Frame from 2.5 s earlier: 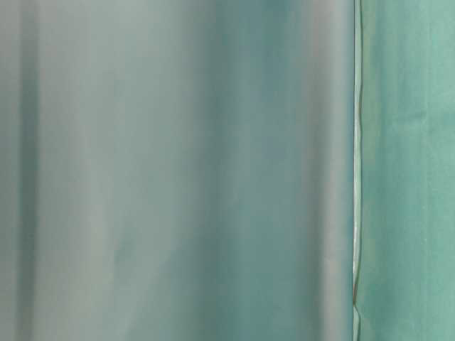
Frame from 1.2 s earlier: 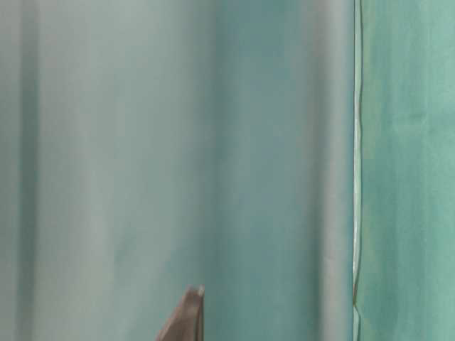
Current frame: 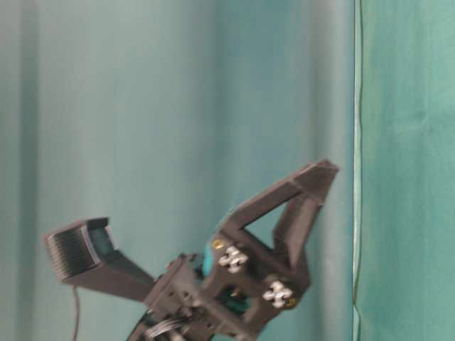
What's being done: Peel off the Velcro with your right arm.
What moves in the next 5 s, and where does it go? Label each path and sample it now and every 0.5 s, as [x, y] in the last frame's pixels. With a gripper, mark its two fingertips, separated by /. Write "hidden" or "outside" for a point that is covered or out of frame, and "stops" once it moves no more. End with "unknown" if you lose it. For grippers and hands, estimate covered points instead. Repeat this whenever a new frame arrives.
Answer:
black Velcro strap: hidden hidden hidden hidden hidden hidden [280, 177] [238, 188] [193, 200] [170, 229] [167, 257]
left gripper: [337, 168]/[328, 161] [431, 149]/[397, 155] [454, 152]/[446, 152] [454, 159]/[454, 157] [454, 164]/[454, 160] [433, 163]/[432, 160] [327, 177]/[323, 173] [246, 193]/[240, 189] [199, 203]/[200, 204] [169, 228]/[178, 231] [161, 255]/[174, 258]
right gripper: outside outside outside outside outside outside outside outside outside [123, 58]/[165, 43] [128, 109]/[175, 104]

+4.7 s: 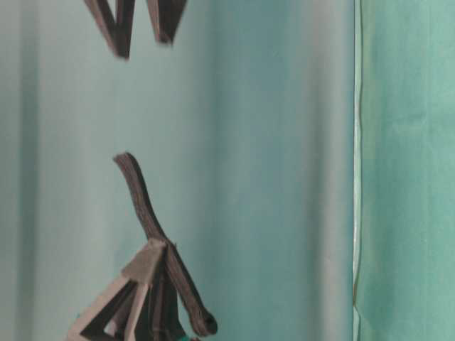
black Velcro strap: [164, 244] [168, 265] [171, 267] [173, 268] [174, 269] [175, 269] [175, 269] stops
left gripper: [159, 242]/[171, 245] [163, 264]/[176, 266] [166, 264]/[179, 267] [168, 265]/[181, 267] [170, 266]/[183, 268] [171, 266]/[184, 269] stops
right gripper: [123, 58]/[165, 43] [132, 139]/[181, 141] [132, 159]/[182, 164] [131, 172]/[178, 180] [128, 174]/[168, 183] [139, 180]/[178, 188] [138, 182]/[175, 188] [138, 181]/[171, 188] [140, 179]/[173, 186] [144, 175]/[176, 183] [140, 177]/[173, 185]

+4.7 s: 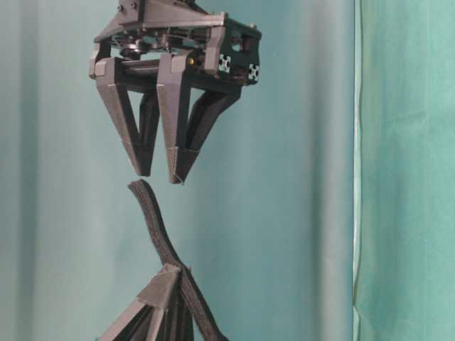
right gripper: [144, 175]/[176, 183] [139, 178]/[171, 185] [141, 180]/[175, 188] [149, 183]/[183, 190] [147, 184]/[171, 188] [158, 182]/[170, 183] [160, 181]/[171, 183] [170, 186]/[178, 188] [171, 197]/[180, 198] [173, 207]/[182, 208] [177, 224]/[186, 225]

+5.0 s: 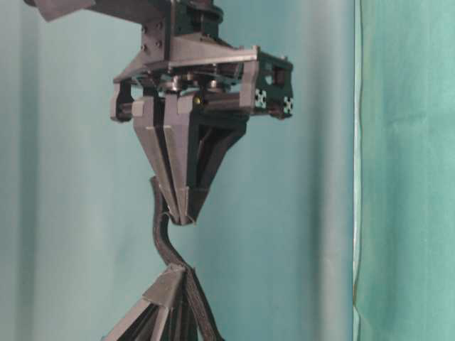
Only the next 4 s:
black Velcro strap: [182, 267] [181, 273] [182, 276] [182, 276] [182, 276] [181, 276] [181, 276] [182, 276] [186, 277]
left gripper: [178, 266]/[191, 269] [175, 265]/[188, 268] [174, 265]/[187, 268] [173, 264]/[186, 267] [173, 263]/[185, 266] stops
right gripper: [177, 224]/[186, 224] [196, 253]/[205, 253] [214, 278]/[224, 277] [232, 299]/[245, 298] [250, 320]/[265, 320] [269, 340]/[286, 340] [287, 340]/[306, 340] [303, 340]/[324, 340] [321, 340]/[344, 340]

